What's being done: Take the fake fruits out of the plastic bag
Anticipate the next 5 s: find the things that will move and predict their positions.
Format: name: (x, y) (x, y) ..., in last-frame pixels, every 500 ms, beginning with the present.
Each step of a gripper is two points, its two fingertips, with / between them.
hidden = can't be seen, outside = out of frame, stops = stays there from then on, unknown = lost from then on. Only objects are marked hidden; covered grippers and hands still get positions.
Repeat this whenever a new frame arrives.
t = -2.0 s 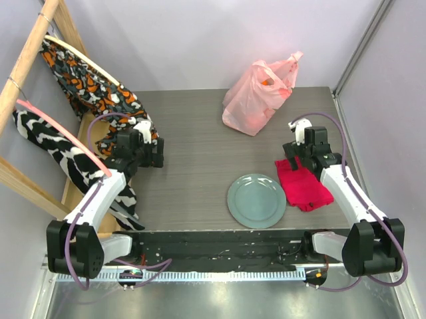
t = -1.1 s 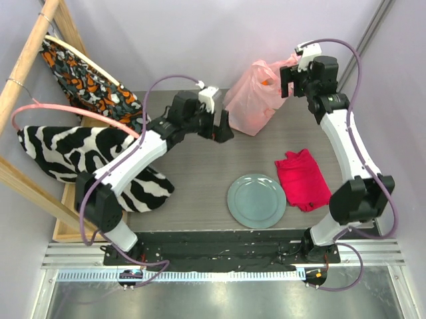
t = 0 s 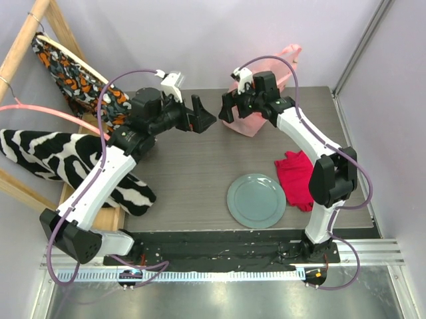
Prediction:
pink plastic bag: (261, 93) (260, 92) (230, 114) (215, 123) (219, 125) (219, 125) (220, 125) (227, 121) (233, 109) (256, 104) (258, 129)
red lychee bunch with leaf: hidden hidden hidden (233, 123) (234, 124) (234, 124) (234, 124) (235, 124) hidden hidden (269, 134)
yellow pear: hidden hidden hidden (245, 127) (246, 128) (246, 128) hidden (246, 130) hidden hidden (280, 142)
orange: hidden (265, 82) (250, 101) (242, 121) (242, 122) (242, 122) hidden (244, 112) (244, 108) hidden (283, 130)
zebra-print cloth on pink hanger: (73, 161) (72, 160) (70, 161) (70, 159) (72, 153) (75, 154) (79, 150) stops
robot's left gripper: (195, 112)/(215, 117) (186, 110)/(208, 112) (164, 87)/(188, 84) (168, 96)/(191, 90) (189, 109)/(208, 102) (202, 103)/(219, 97) (211, 101)/(224, 95) (237, 124)/(237, 125) (239, 71)/(239, 72) (221, 93)/(221, 93) (220, 142)/(220, 142)
robot's right gripper: (220, 116)/(237, 107) (210, 110)/(222, 102) (169, 99)/(181, 89) (215, 87)/(237, 70) (245, 92)/(268, 75) (246, 116)/(264, 96) (245, 122)/(256, 107) (264, 94)/(264, 94) (276, 53)/(277, 53) (305, 84)/(305, 84) (281, 120)/(298, 112)

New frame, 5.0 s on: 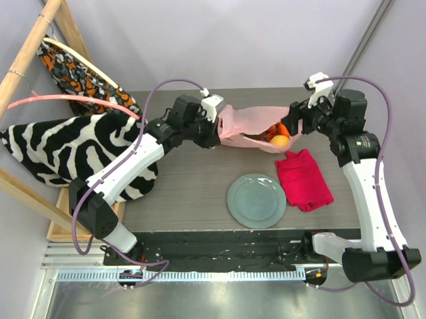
pink plastic bag: (258, 129) (256, 130) (257, 131) (249, 135) (253, 128) (247, 119) (249, 121) (249, 117) (249, 116) (247, 116) (246, 123)
red lychee bunch with leaf: (269, 134) (265, 136) hidden (260, 136) (260, 134) (251, 122) (252, 112) (252, 152) (256, 184) (261, 196) (262, 195)
yellow pear: (280, 142) (278, 144) hidden (272, 149) (271, 142) hidden (272, 132) hidden (271, 132) (272, 132) hidden
orange: (283, 130) (283, 136) (285, 130) hidden hidden hidden (268, 121) (267, 118) (267, 118) (268, 118) hidden
dark purple grapes: hidden hidden (232, 124) (236, 124) (236, 121) (235, 118) (236, 116) (238, 113) (239, 112) (239, 113) (242, 115)
robot's left gripper: (220, 142)/(220, 142) (222, 134)/(222, 135) (216, 125)/(216, 125) (214, 129)/(215, 129) (215, 130)/(216, 130) (216, 131)/(216, 131) (217, 128)/(217, 128) (220, 119)/(220, 119) (216, 120)/(217, 120) (213, 123)/(214, 123) (213, 143)/(213, 143)
robot's right gripper: (281, 120)/(298, 111) (250, 128)/(253, 125) (252, 157)/(253, 155) (261, 133)/(266, 129) (259, 125)/(272, 119) (260, 116)/(260, 116) (259, 107)/(260, 107) (253, 130)/(253, 130) (260, 178)/(260, 178) (262, 183)/(268, 171) (247, 130)/(251, 126)

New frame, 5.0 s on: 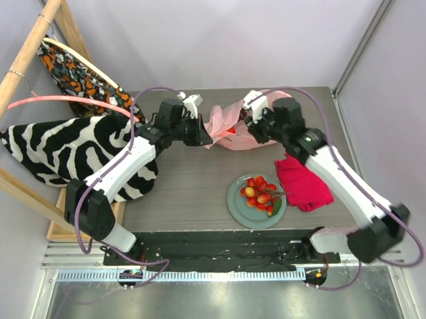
pink plastic bag: (246, 122) (241, 137) (241, 136) (242, 134) (244, 129) (244, 128) (244, 128) (242, 130) (240, 132) (235, 137) (231, 141)
yellow pear: hidden hidden hidden (266, 132) (246, 163) hidden hidden hidden (236, 197) stops
red apple: (228, 132) (225, 139) (225, 140) (225, 141) (226, 137) (226, 137) (225, 137) stops
zebra-print cloth on pink hanger: (79, 150) (77, 157) (78, 156) (78, 153) (79, 153) (78, 154) (78, 155) (78, 156) (78, 157) (77, 159) (76, 161)
robot's left gripper: (212, 141)/(213, 141) (201, 161)/(201, 161) (201, 162)/(202, 162) (203, 158)/(203, 158) (210, 142)/(210, 142) (205, 140)/(206, 140) (200, 139)/(201, 139) (200, 140)/(200, 140) (199, 143)/(199, 143) (196, 150)/(196, 150) (187, 166)/(187, 166)
robot's right gripper: (249, 130)/(254, 125) (247, 149)/(251, 146) (255, 149)/(270, 137) (260, 143)/(271, 133) (242, 153)/(251, 138) (236, 194)/(234, 177) (237, 196)/(231, 181) (238, 191)/(231, 170) (226, 140)/(230, 121) (229, 145)/(232, 140) (218, 139)/(230, 126)

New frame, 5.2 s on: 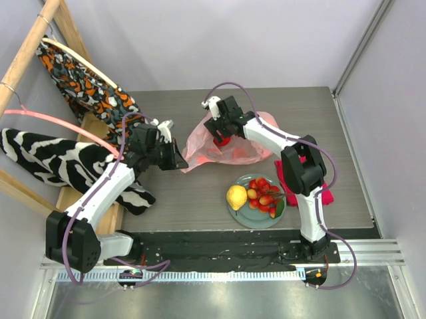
pink plastic bag: (230, 141) (231, 137) (232, 133) (229, 132) (229, 130) (238, 132) (232, 135) (226, 138) (224, 137) (227, 134) (230, 129)
red apple: (222, 138) (222, 137) (222, 138) (219, 135) (217, 132) (220, 137) (222, 141) (219, 141) (218, 142) (221, 143) (231, 158)
orange: hidden hidden hidden hidden hidden (256, 123) hidden (249, 128) hidden (248, 130) hidden
robot's left gripper: (187, 165)/(187, 165) (191, 152)/(191, 152) (193, 151)/(194, 151) (194, 156)/(194, 156) (194, 157)/(194, 157) (198, 160)/(198, 160) (198, 162)/(199, 162) (195, 174)/(195, 174) (195, 175)/(195, 175) (198, 165)/(198, 165) (203, 148)/(203, 148)
robot's right gripper: (217, 137)/(230, 126) (222, 128)/(231, 121) (220, 145)/(236, 135) (216, 136)/(229, 128) (231, 142)/(234, 140) (253, 144)/(263, 139) (223, 145)/(240, 136) (211, 144)/(227, 136) (213, 141)/(224, 135) (218, 142)/(228, 134) (243, 175)/(247, 159)

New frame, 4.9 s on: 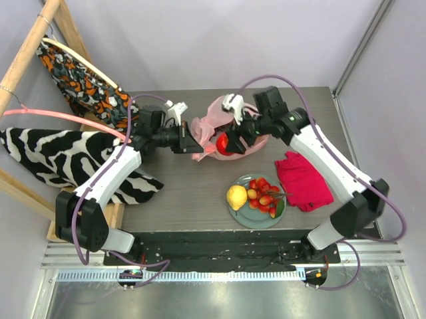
pink plastic bag: (230, 129) (231, 131) (231, 132) (231, 132) (228, 134) (225, 136) (220, 140) (214, 153) (214, 150) (216, 145) (222, 141)
red apple: (226, 144) (244, 191) (250, 211) stops
orange: hidden (248, 129) (248, 129) (248, 129) hidden (250, 132) (249, 134) hidden hidden hidden (223, 131)
dark purple grapes: (220, 129) (220, 129) (220, 130) (220, 130) hidden hidden (206, 138) (200, 154) (203, 153) (208, 148) (210, 141)
zebra-print cloth on pink hanger: (78, 159) (78, 159) (78, 159) (78, 159) (76, 161) (75, 163) (75, 164) (68, 162) (69, 156) (72, 152) (78, 150)
robot's left gripper: (203, 150)/(203, 150) (202, 147)/(202, 147) (200, 151)/(200, 151) (199, 155)/(199, 155) (197, 160)/(198, 160) (188, 166)/(189, 166) (184, 164)/(184, 164) (174, 172)/(174, 172) (180, 176)/(180, 176) (179, 176)/(179, 177) (190, 158)/(190, 158)
robot's right gripper: (227, 150)/(234, 136) (257, 209)/(254, 192) (254, 217)/(249, 200) (247, 199)/(245, 172) (222, 154)/(229, 139) (217, 147)/(224, 131) (210, 143)/(215, 134) (228, 162)/(232, 155) (242, 154)/(253, 138) (239, 145)/(248, 135) (225, 144)/(234, 133)

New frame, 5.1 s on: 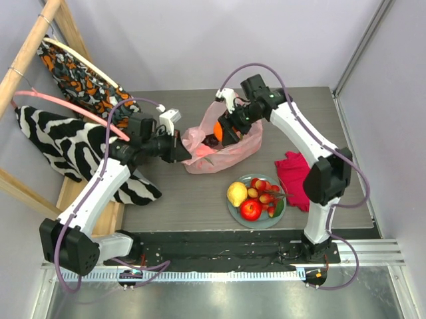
pink plastic bag: (222, 140) (222, 138) (221, 136) (217, 136) (215, 135) (215, 135) (215, 135) (216, 136) (216, 140) (214, 145) (212, 154)
red lychee bunch with leaf: (266, 197) (266, 197) (266, 197) (266, 197) (267, 200) (268, 208) stops
red apple: (250, 210) (250, 210) (250, 210) (250, 210) (250, 213) (247, 217) (242, 213) stops
orange: (223, 131) (227, 125) (277, 171) (272, 159) (260, 173) (261, 181) stops
dark purple grapes: (210, 140) (211, 139) (211, 138) (209, 136) (208, 135) (208, 135) (208, 135) (208, 136) (205, 141) (201, 146) (201, 150)
zebra-print cloth on pink hanger: (79, 150) (80, 150) (80, 149) (79, 148) (79, 148) (79, 148) (79, 148) (78, 147) (74, 145) stops
robot's left gripper: (191, 156)/(191, 156) (188, 147)/(188, 147) (186, 143)/(186, 143) (181, 141)/(181, 141) (178, 140)/(178, 140) (178, 140)/(179, 140) (179, 139)/(179, 139) (179, 143)/(179, 143) (178, 153)/(178, 153) (174, 166)/(174, 166) (171, 178)/(171, 178)
robot's right gripper: (224, 144)/(231, 133) (228, 140)/(236, 127) (278, 182)/(287, 167) (272, 168)/(278, 154) (262, 183)/(265, 168) (262, 192)/(265, 173) (266, 187)/(270, 166) (256, 152)/(263, 131) (218, 149)/(223, 134) (201, 144)/(207, 129) (214, 156)/(217, 150)

